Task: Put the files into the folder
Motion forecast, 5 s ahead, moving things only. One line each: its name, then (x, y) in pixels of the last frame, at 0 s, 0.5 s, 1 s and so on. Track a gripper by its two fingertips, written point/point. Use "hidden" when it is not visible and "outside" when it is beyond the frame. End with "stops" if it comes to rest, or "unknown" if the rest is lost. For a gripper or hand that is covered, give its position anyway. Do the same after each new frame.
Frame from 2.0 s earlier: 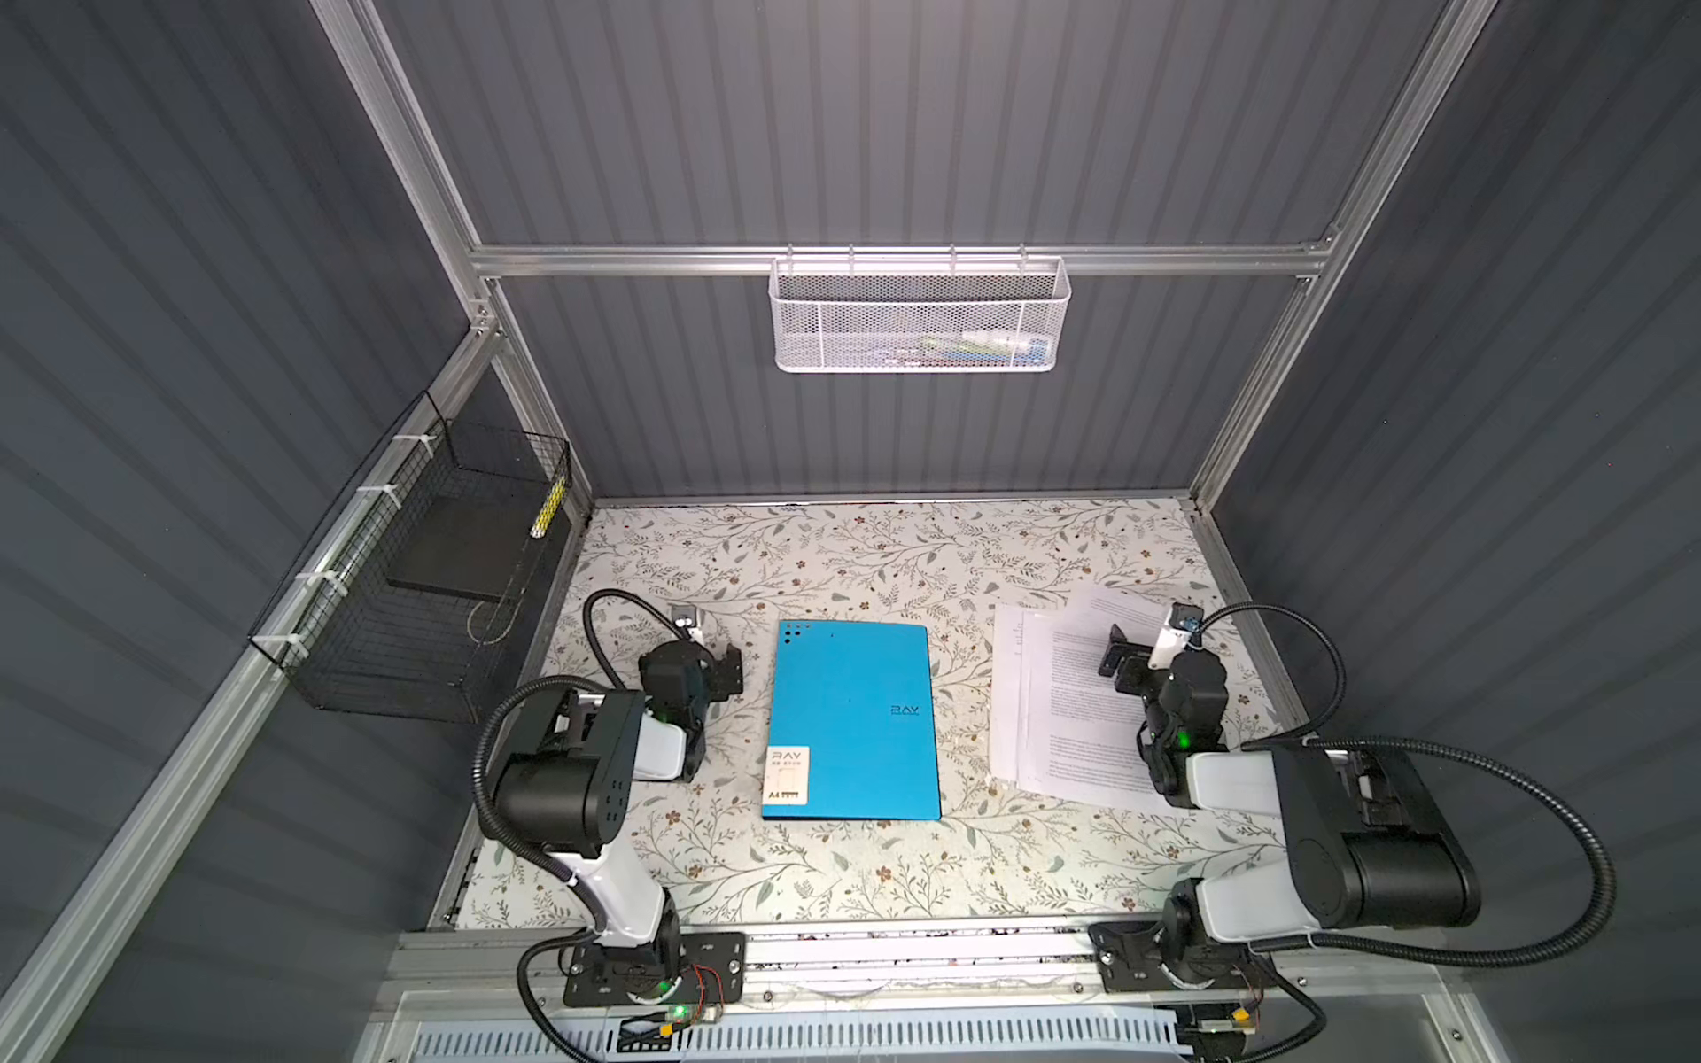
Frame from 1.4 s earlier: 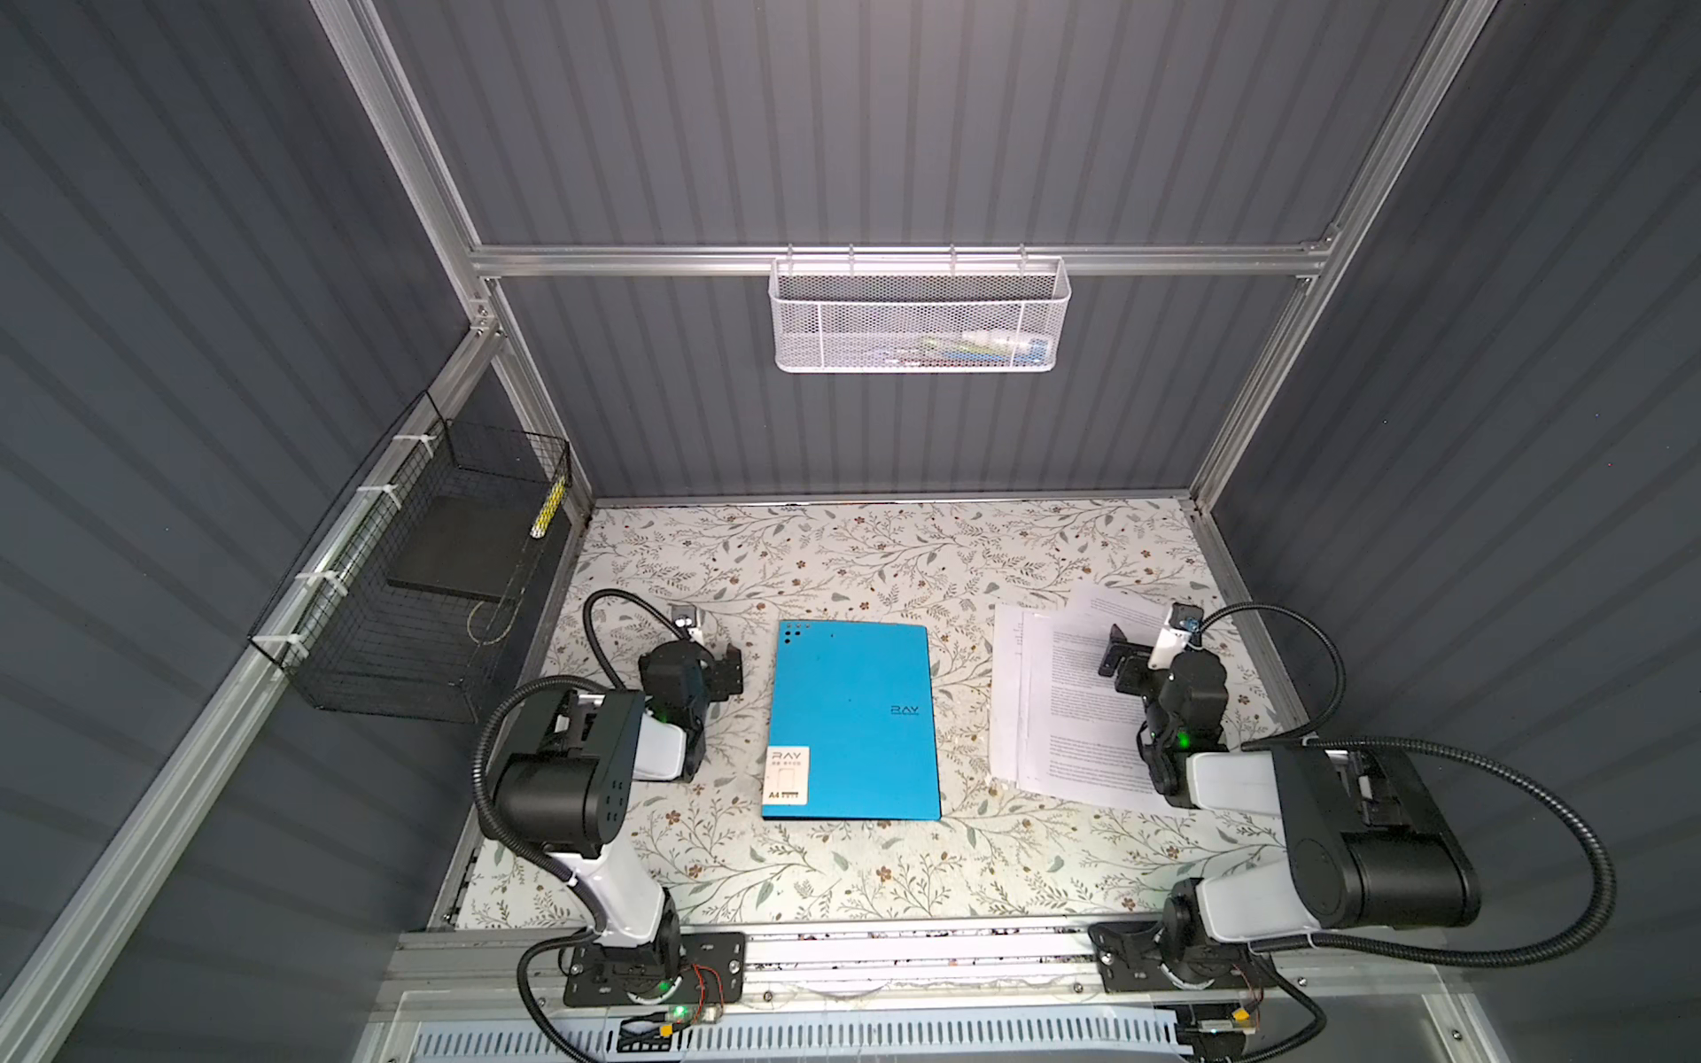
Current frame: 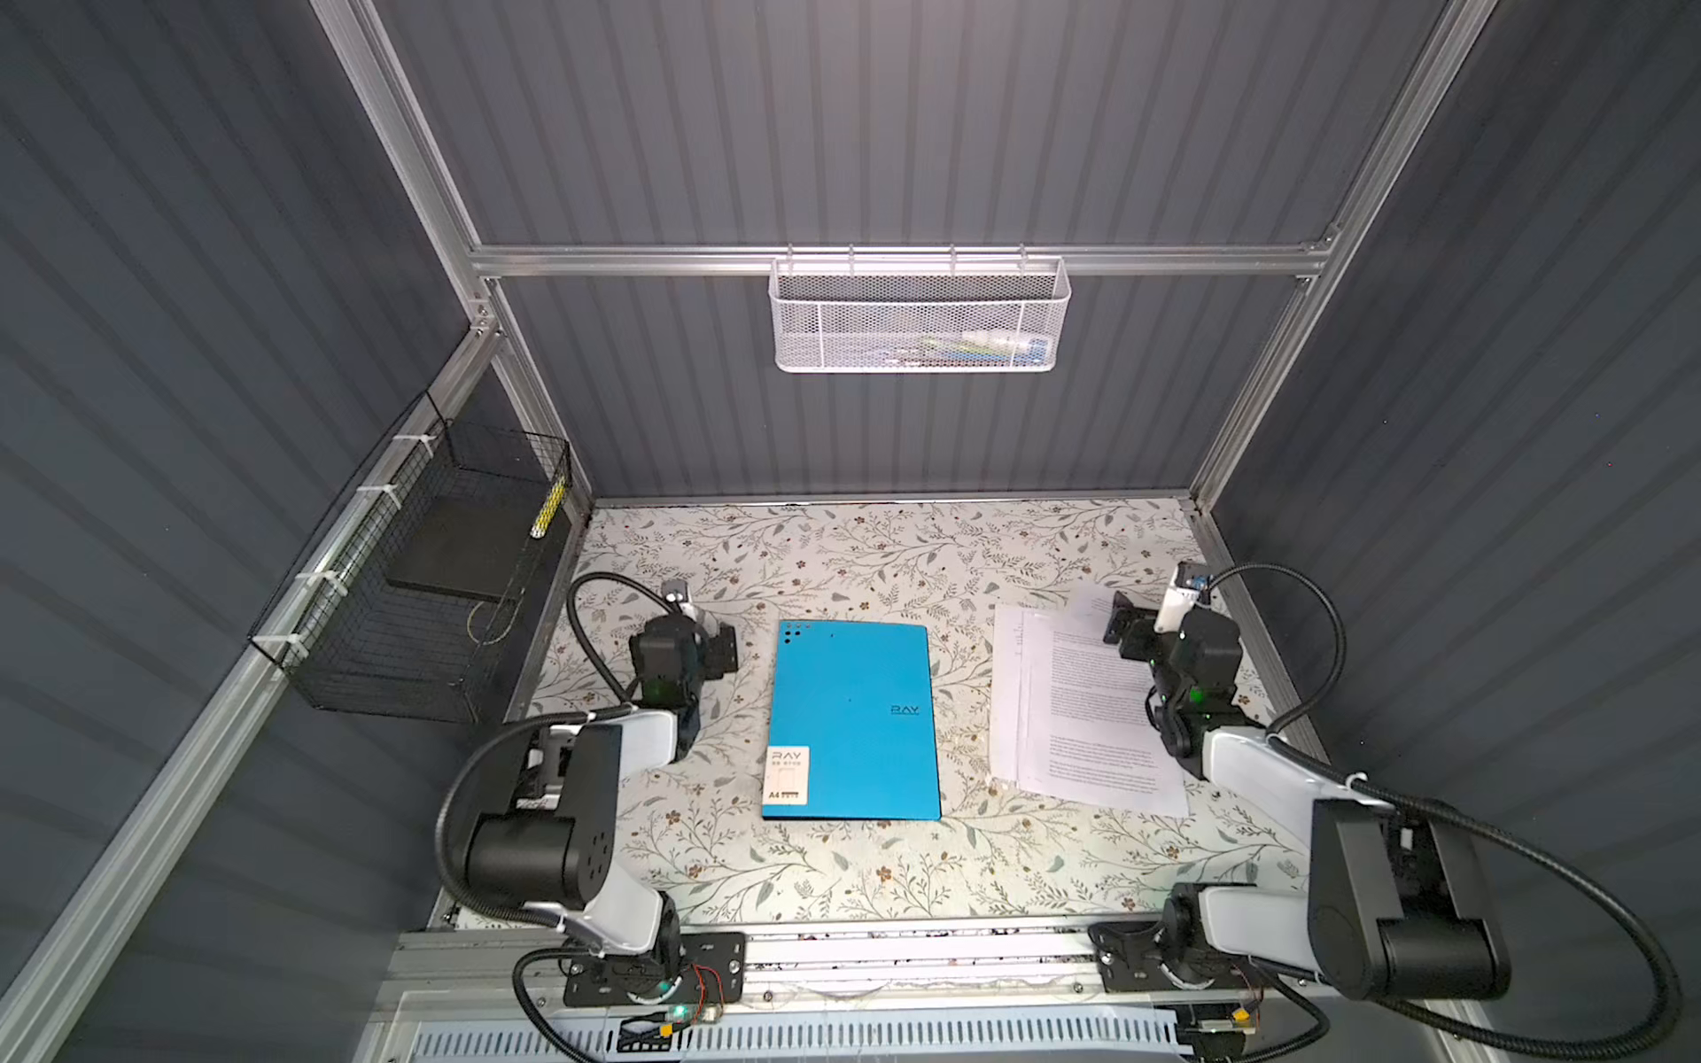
robot's left gripper: (656, 630)/(720, 624) (738, 654)/(797, 645) (753, 703)/(810, 690) (765, 712)/(822, 702) (769, 716)/(826, 707) (779, 714)/(834, 705) (777, 712)/(833, 702) (772, 710)/(828, 700) (780, 693)/(834, 683) stops
robot's right gripper: (1116, 594)/(1180, 602) (971, 659)/(1013, 651) (924, 720)/(961, 716) (914, 724)/(950, 722) (907, 721)/(942, 720) (900, 717)/(934, 719) (900, 705)/(931, 711) (896, 686)/(923, 689) (894, 678)/(920, 679) (892, 655)/(923, 656) (926, 706)/(964, 707)

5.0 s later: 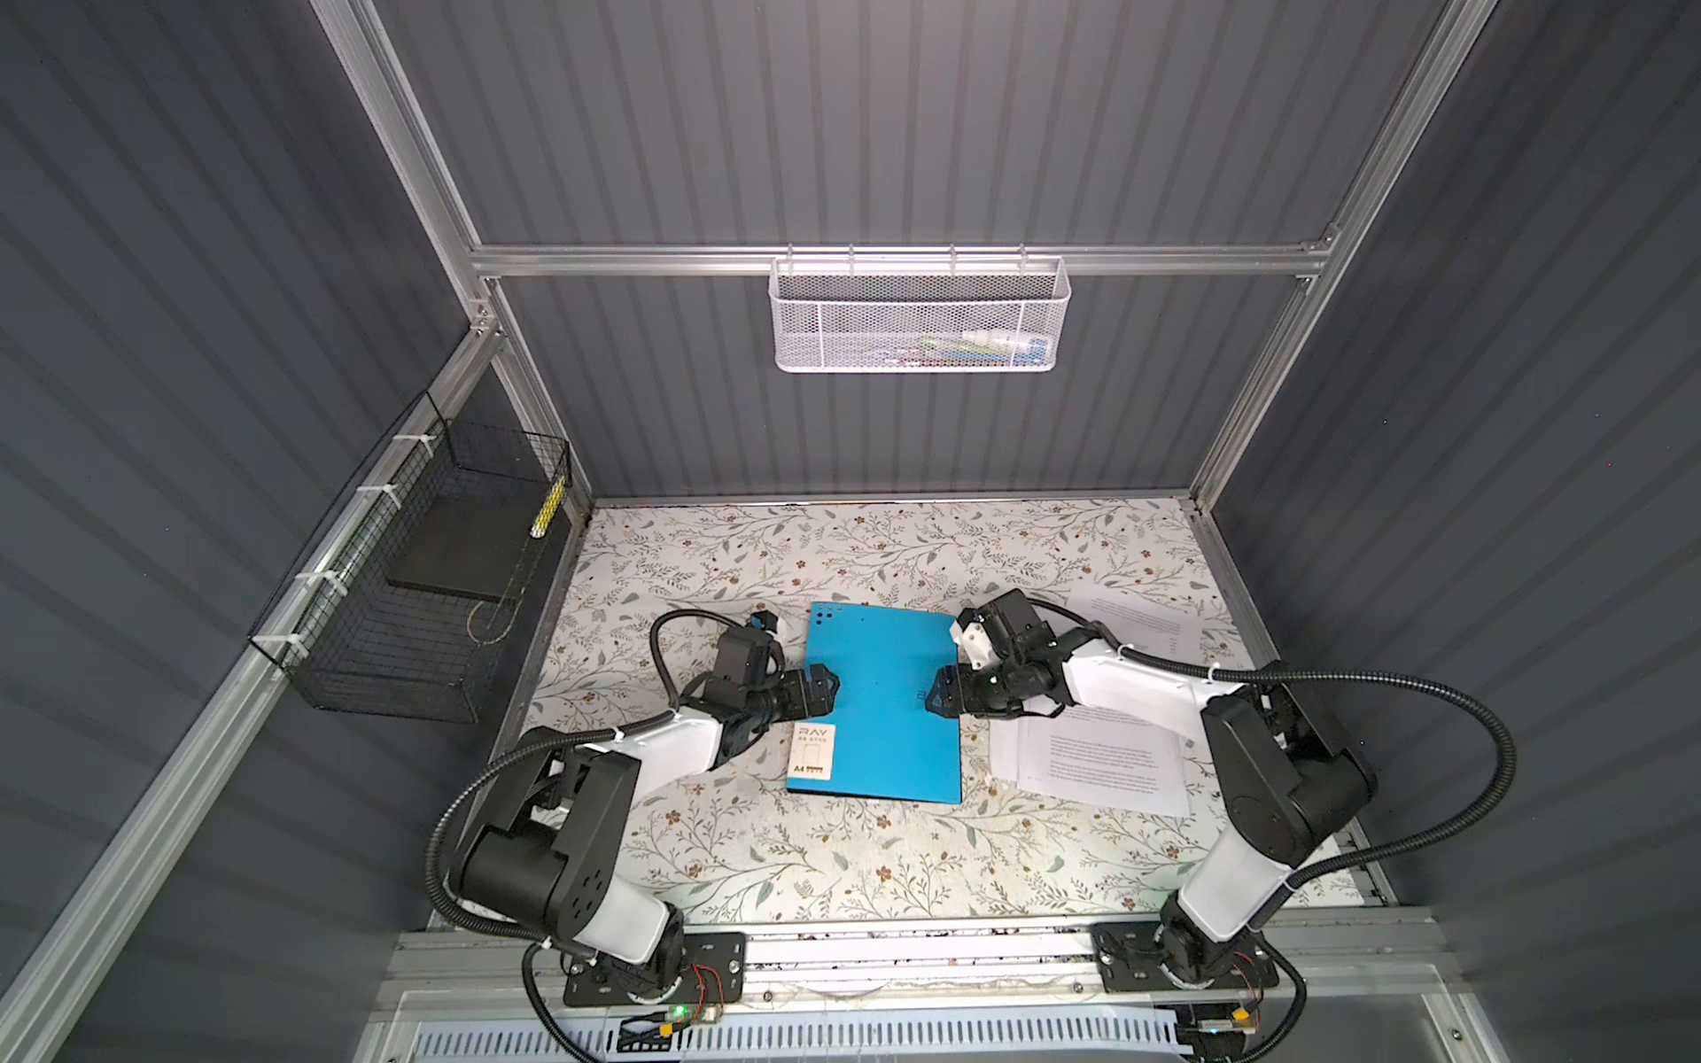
blue folder with black interior: (880, 702) (880, 702) (870, 702) (861, 696) (851, 690) (840, 684) (829, 678) (820, 671) (810, 664) (798, 660) (784, 662)
robot's left gripper: (784, 690)/(837, 682) (792, 690)/(845, 683) (797, 688)/(849, 682) (794, 687)/(846, 680) (779, 694)/(830, 683) (773, 691)/(820, 676) (783, 685)/(828, 669) (791, 674)/(834, 661) (774, 663)/(819, 652) (718, 643)/(773, 626) (682, 647)/(742, 625)
robot's right gripper: (927, 705)/(965, 707) (924, 709)/(961, 711) (916, 708)/(948, 711) (915, 701)/(942, 703) (901, 691)/(926, 692) (885, 670)/(908, 668) (868, 663)/(888, 659) (852, 661)/(869, 656) (828, 649)/(844, 641) (800, 649)/(816, 637) (795, 652)/(814, 638)

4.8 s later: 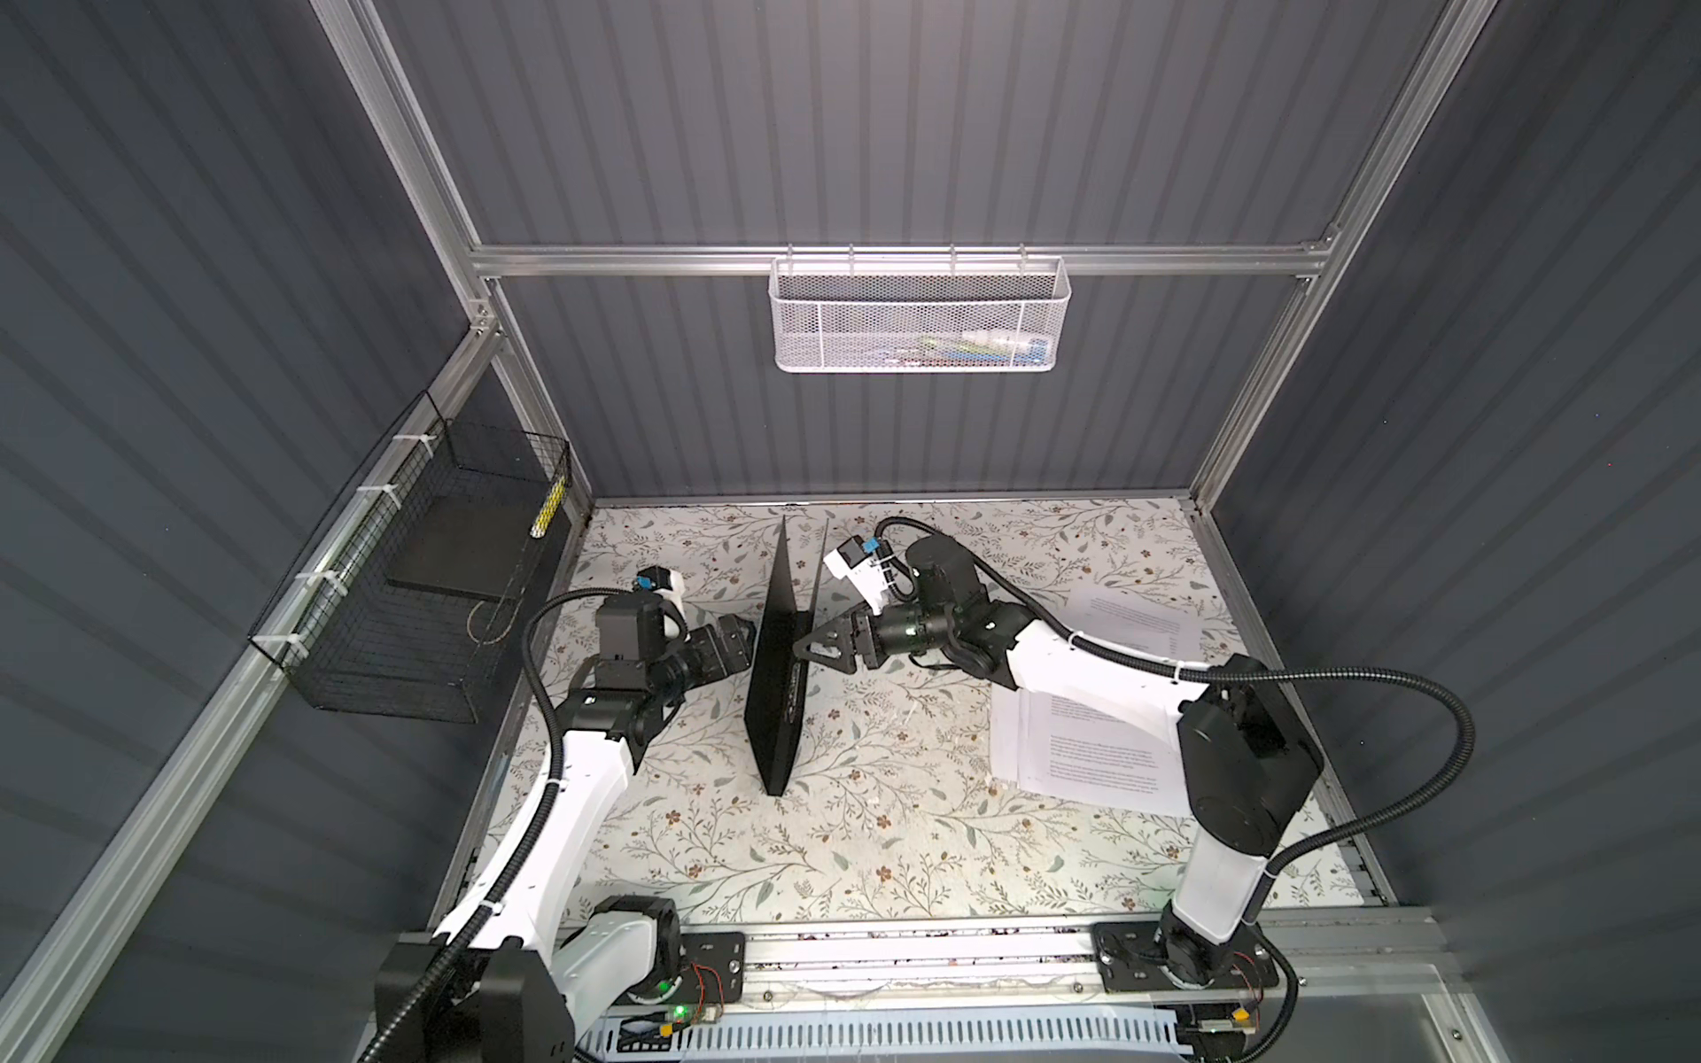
blue folder with black interior: (787, 662) (778, 662) (778, 665) (792, 673) (792, 679) (784, 687) (784, 695) (791, 699) (802, 699) stops
robot's left gripper: (692, 648)/(751, 628) (674, 636)/(735, 612) (659, 630)/(722, 604) (655, 635)/(719, 608) (634, 620)/(701, 592) (616, 608)/(688, 583) (663, 630)/(727, 609) (670, 648)/(731, 626) (668, 657)/(731, 634) (680, 659)/(740, 634) (755, 652)/(812, 639)
robot's right gripper: (795, 652)/(813, 639) (798, 651)/(817, 637) (816, 655)/(836, 641) (855, 683)/(878, 674) (880, 688)/(901, 684) (909, 689)/(913, 689) (922, 678)/(923, 679) (933, 678)/(934, 678) (944, 684)/(949, 684) (960, 667)/(987, 666) (977, 685)/(1004, 677)

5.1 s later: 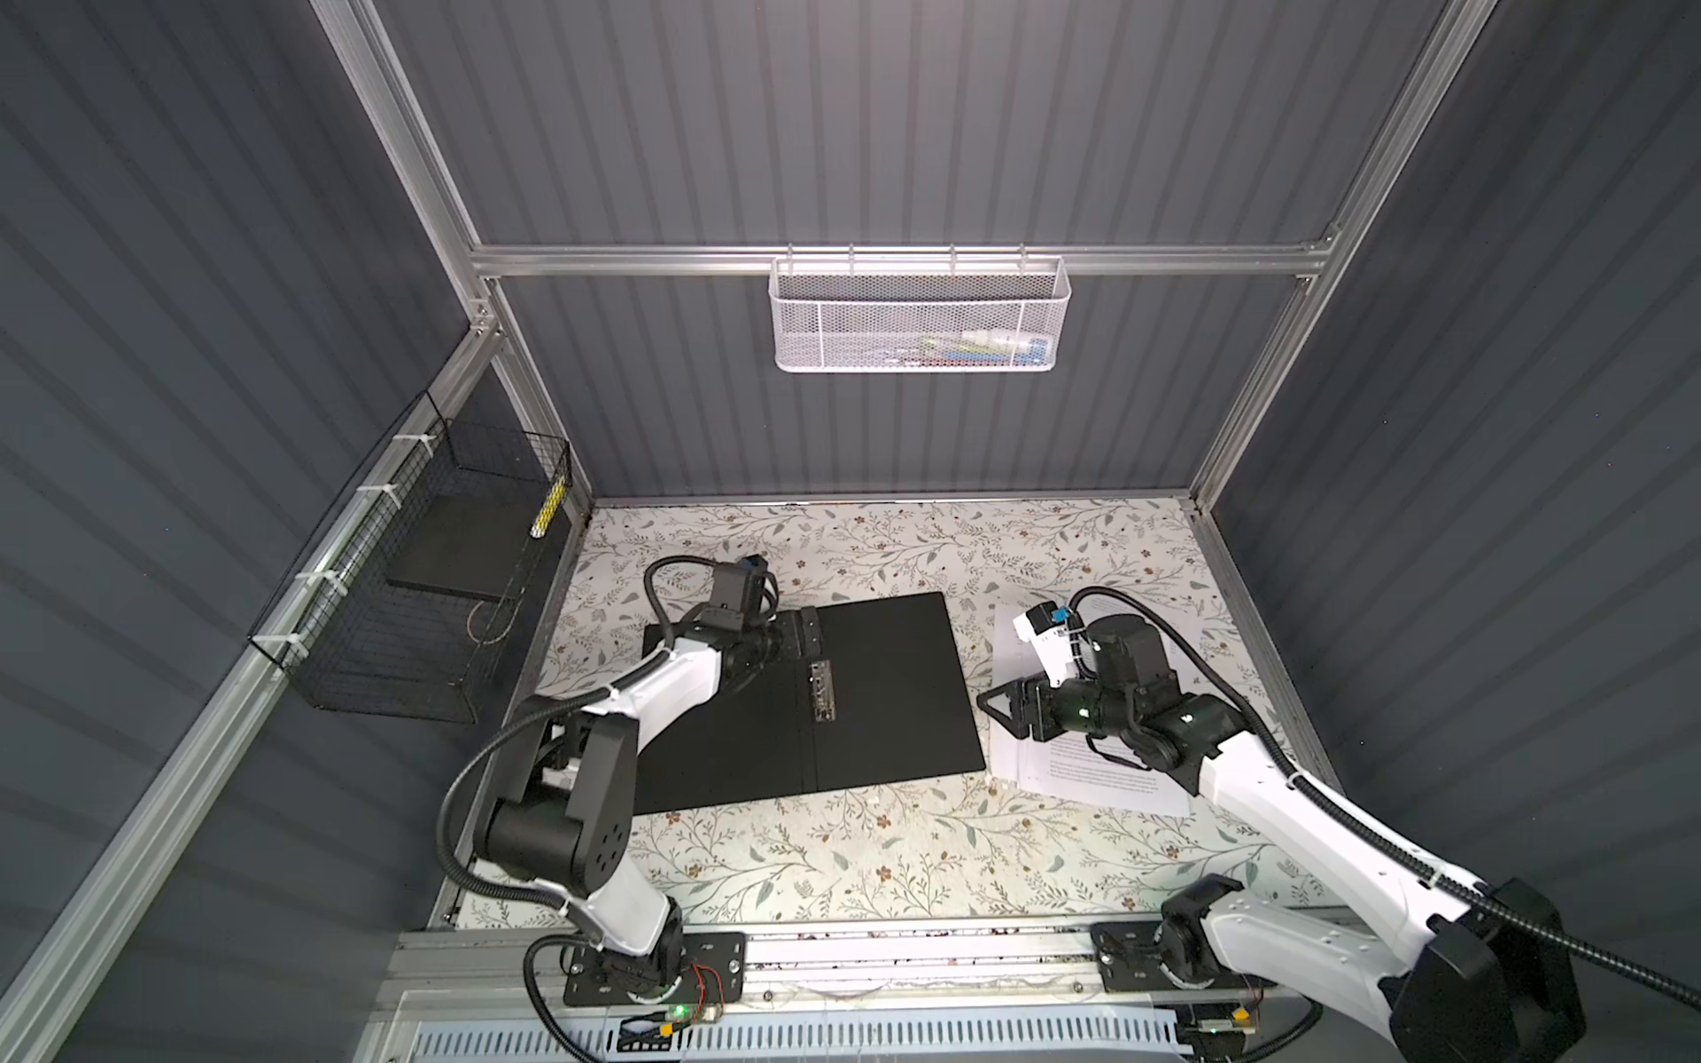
robot's left gripper: (772, 640)/(827, 629) (800, 653)/(850, 643) (799, 644)/(849, 636) (816, 648)/(865, 640) (817, 657)/(866, 648) (788, 665)/(842, 655) (791, 701)/(847, 692) (807, 710)/(863, 705) (817, 720)/(874, 719) (826, 733)/(886, 737) (739, 666)/(803, 658)
robot's right gripper: (979, 701)/(1005, 692) (964, 686)/(988, 680) (972, 694)/(996, 688) (963, 701)/(983, 695) (959, 704)/(979, 699) (954, 713)/(979, 710) (945, 710)/(975, 712) (936, 674)/(968, 674) (927, 665)/(959, 664) stops

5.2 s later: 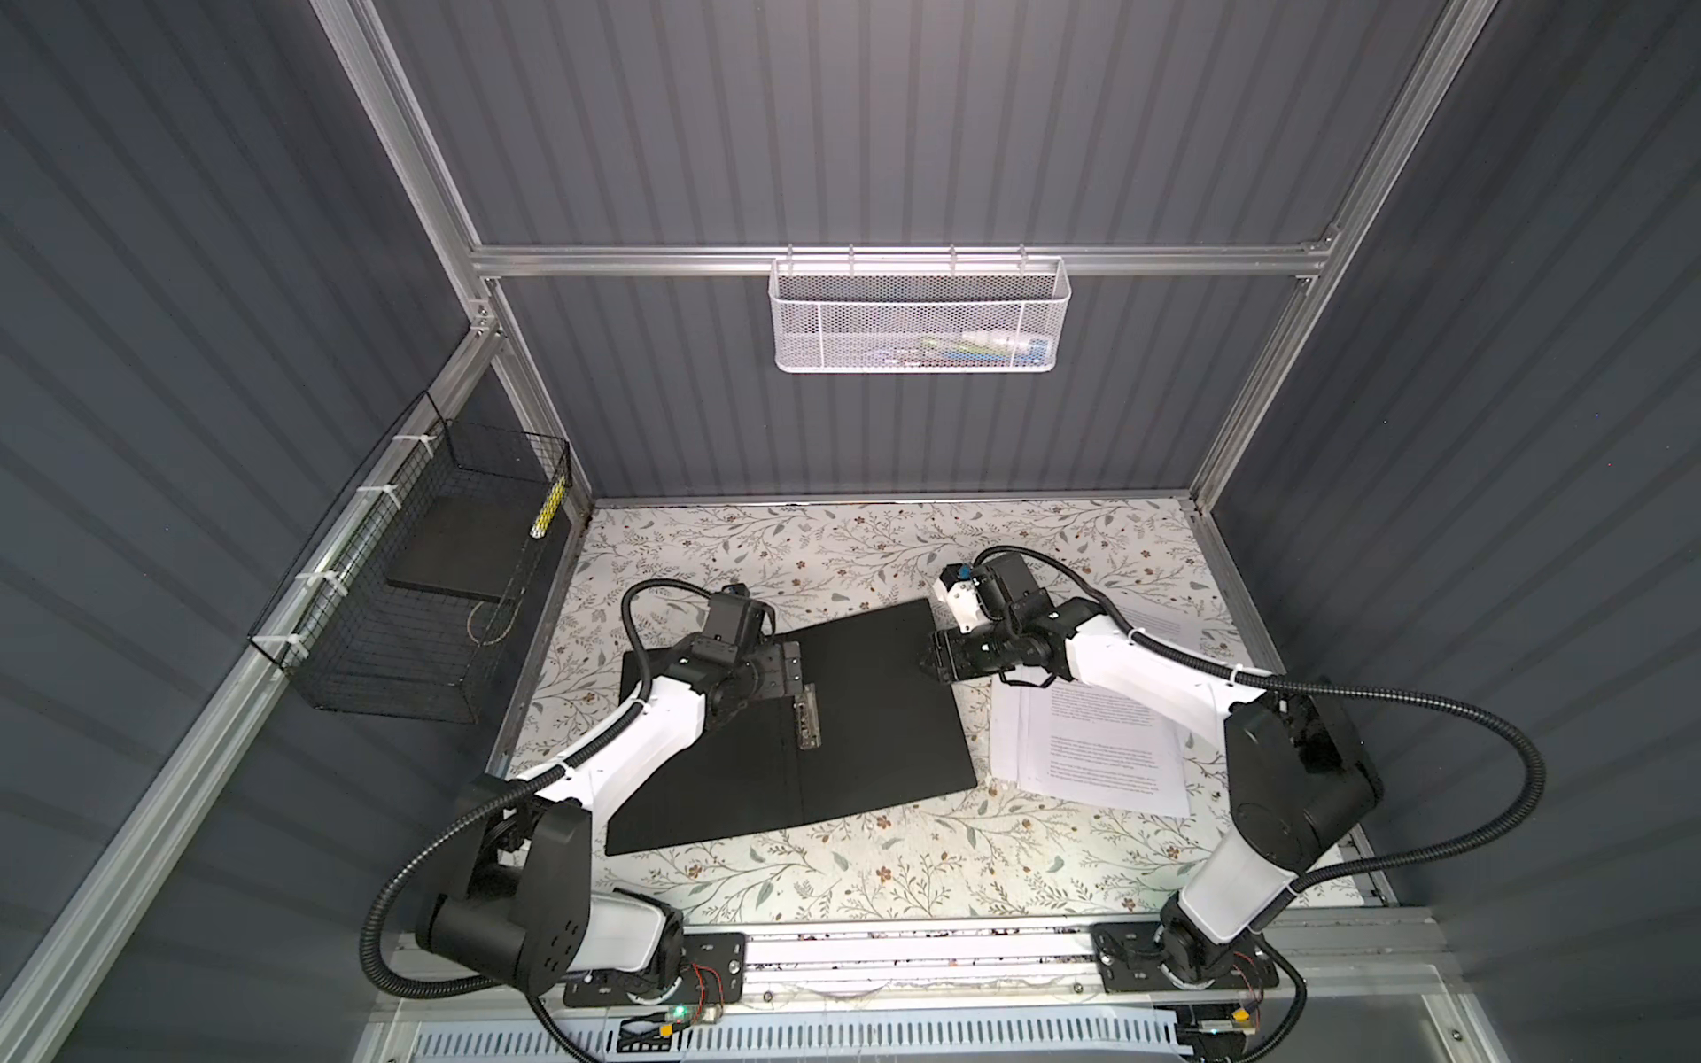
robot's left gripper: (732, 674)/(796, 666) (763, 726)/(820, 715) (804, 729)/(858, 722) (818, 719)/(871, 714) (813, 687)/(870, 683) (753, 700)/(757, 700) (736, 716)/(737, 716) stops
robot's right gripper: (919, 663)/(952, 657) (928, 662)/(959, 660) (921, 688)/(952, 687) (928, 655)/(959, 657) (935, 642)/(965, 644) (863, 713)/(887, 705) (835, 719)/(853, 713) (831, 728)/(845, 723) (822, 727)/(831, 724) stops

